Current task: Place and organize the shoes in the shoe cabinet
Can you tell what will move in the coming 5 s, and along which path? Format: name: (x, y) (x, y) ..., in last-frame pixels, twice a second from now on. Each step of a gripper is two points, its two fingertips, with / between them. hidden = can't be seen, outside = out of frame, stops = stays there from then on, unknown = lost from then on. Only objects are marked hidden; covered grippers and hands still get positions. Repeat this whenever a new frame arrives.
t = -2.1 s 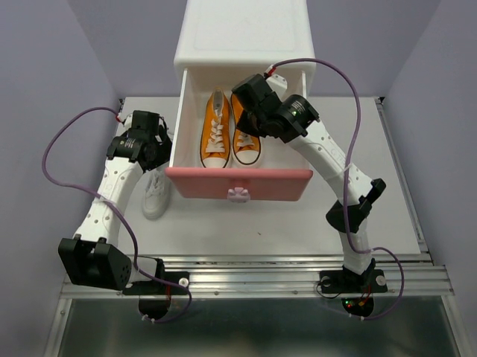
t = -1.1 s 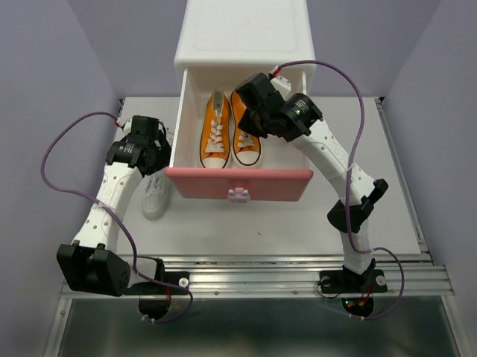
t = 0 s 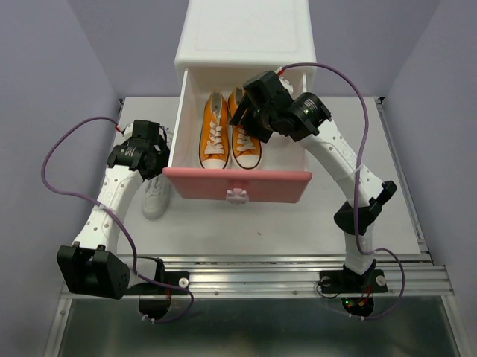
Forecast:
robot's left gripper: (144, 179)/(168, 166) (143, 174)/(167, 161) (142, 173)/(166, 160) (142, 173)/(166, 159) (142, 174)/(166, 160) (142, 175)/(166, 161) (142, 175)/(165, 161) (142, 176)/(165, 161) (142, 176)/(166, 161) (142, 176)/(165, 161) (139, 164)/(163, 149)
robot's right gripper: (230, 124)/(248, 134) (228, 108)/(251, 115) (230, 104)/(252, 105) (241, 107)/(241, 107) (241, 116)/(241, 116) (239, 112)/(239, 112) (234, 108)/(234, 108) (233, 107)/(233, 107) (227, 104)/(241, 106) (230, 90)/(261, 93) (238, 50)/(272, 51)

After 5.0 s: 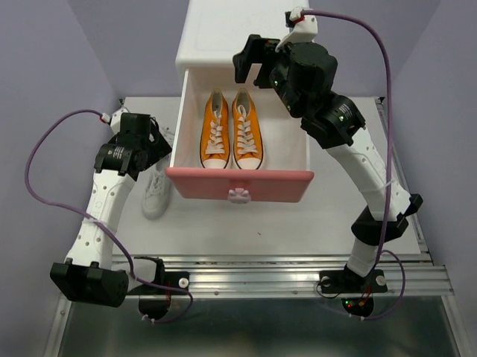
orange sneaker: (247, 131) (247, 131) (247, 131) (247, 131) (247, 131) (247, 131) (247, 130) (245, 127) (247, 119) (249, 105) hidden
orange sneaker: (215, 132) (215, 132) (215, 132) (215, 132) (215, 132) (215, 132) (215, 131) (214, 127) (216, 119) (218, 105) hidden
dark pink drawer with bunny knob: (243, 139) (243, 139) (243, 139) (243, 139) (243, 139) (243, 139) (242, 137) (240, 134) (242, 128) (246, 115) (245, 94)
robot's left gripper: (140, 166)/(164, 150) (129, 148)/(156, 134) (117, 95)/(148, 81) (237, 108)/(270, 111) (272, 151)/(302, 170) (261, 226)/(288, 249) (239, 231)/(270, 239) (228, 210)/(260, 213) (224, 182)/(256, 182) (231, 159)/(263, 158) (232, 111)/(260, 103)
robot's right gripper: (237, 54)/(271, 55) (256, 17)/(287, 23) (256, 18)/(286, 24) (257, 22)/(287, 27) (258, 28)/(289, 31) (259, 29)/(290, 31) (260, 29)/(291, 31) (262, 28)/(293, 30) (274, 30)/(304, 36) stops

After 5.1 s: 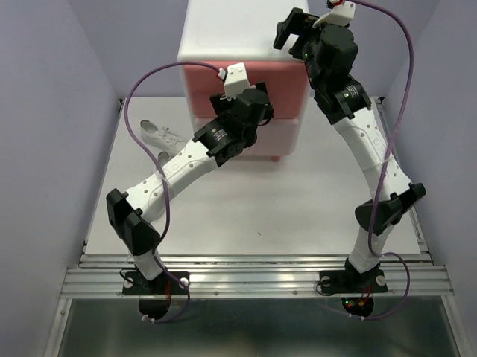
light pink drawer: (246, 137) (246, 137) (241, 140) (241, 139) (242, 138) (241, 140) (237, 158) (237, 172) (238, 176) stops
robot's left gripper: (230, 107)/(259, 99) (234, 99)/(263, 93) (222, 116)/(248, 109) (217, 154)/(242, 151) (229, 150)/(253, 149) (235, 148)/(251, 148) (232, 187)/(249, 186) (227, 231)/(245, 231) (229, 249)/(256, 251) (231, 179)/(261, 177) (186, 96)/(213, 86)
robot's right gripper: (275, 28)/(305, 34) (276, 28)/(306, 33) (271, 32)/(301, 37) (270, 33)/(301, 37) (270, 34)/(301, 37) (271, 34)/(302, 37) (267, 39)/(298, 41) (267, 41)/(298, 42) (268, 40)/(299, 41) (269, 36)/(300, 38) (278, 4)/(307, 13)

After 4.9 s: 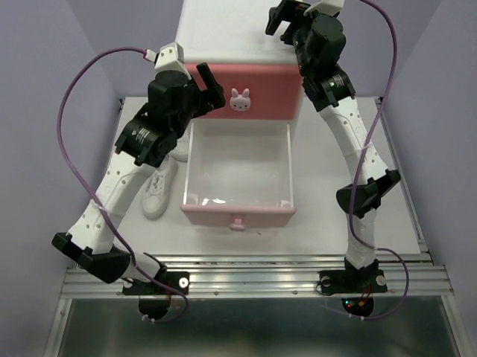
white sneaker: (158, 187) (158, 187) (158, 187) (158, 187) (161, 185) (133, 125) (148, 128) (195, 136) (210, 151) (213, 165) (216, 169)
robot's left gripper: (192, 97)/(221, 88) (143, 115)/(167, 100) (143, 167)/(163, 153) (145, 177)/(164, 163) (153, 175)/(153, 175) (119, 116)/(119, 116) (131, 117)/(131, 117) (187, 122)/(187, 122) (199, 143)/(199, 143) (205, 154)/(205, 154) (209, 159)/(209, 159)
robot's right gripper: (270, 8)/(300, 15) outside/(383, 9) (352, 23)/(375, 41) (346, 42)/(369, 59) (349, 44)/(373, 60) (349, 50)/(372, 67) (346, 54)/(369, 70) (343, 55)/(367, 70) (341, 57)/(365, 71) (338, 65)/(362, 78) (337, 70)/(361, 83)

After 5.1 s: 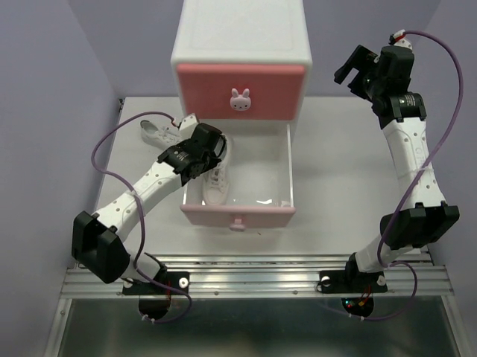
white sneaker: (168, 141) (168, 141) (168, 141) (168, 141) (168, 141) (168, 141) (166, 140) (158, 133) (166, 131) (204, 150) (232, 162)
robot's left gripper: (211, 160)/(211, 160) (205, 162)/(213, 158) (202, 157)/(219, 150) (163, 134)/(189, 119) (145, 136)/(161, 117) (140, 142)/(151, 124) (152, 142)/(152, 142) (131, 112)/(131, 112) (157, 122)/(157, 122) (187, 136)/(187, 136) (217, 150)/(217, 150)
robot's right gripper: (336, 72)/(360, 85) (341, 72)/(365, 86) (343, 72)/(367, 86) (347, 69)/(372, 84) (348, 68)/(372, 83) (348, 71)/(374, 85) (352, 70)/(378, 85) (353, 69)/(379, 85) (351, 69)/(377, 84) (349, 70)/(375, 84) (346, 84)/(371, 97)

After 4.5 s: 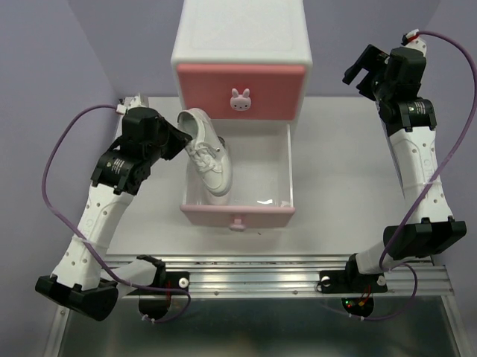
white sneaker: (206, 151) (234, 163) (244, 169) (247, 172) stops
robot's left gripper: (189, 136)/(189, 136) (219, 150)/(219, 150) (235, 155)/(235, 155) (236, 160)/(236, 160) (232, 160)/(235, 160) (234, 160)/(242, 158) (240, 158)/(240, 158) (231, 159)/(246, 156) (206, 133)/(234, 126) (207, 156)/(235, 153) (232, 219)/(259, 227)
robot's right gripper: (349, 70)/(374, 85) (346, 85)/(371, 98) (343, 92)/(368, 105) (342, 95)/(368, 107) (342, 98)/(368, 110) (342, 98)/(368, 110) (342, 99)/(369, 110) (342, 99)/(369, 110) (337, 97)/(364, 107) (293, 5)/(316, 4) (225, 53)/(249, 48)

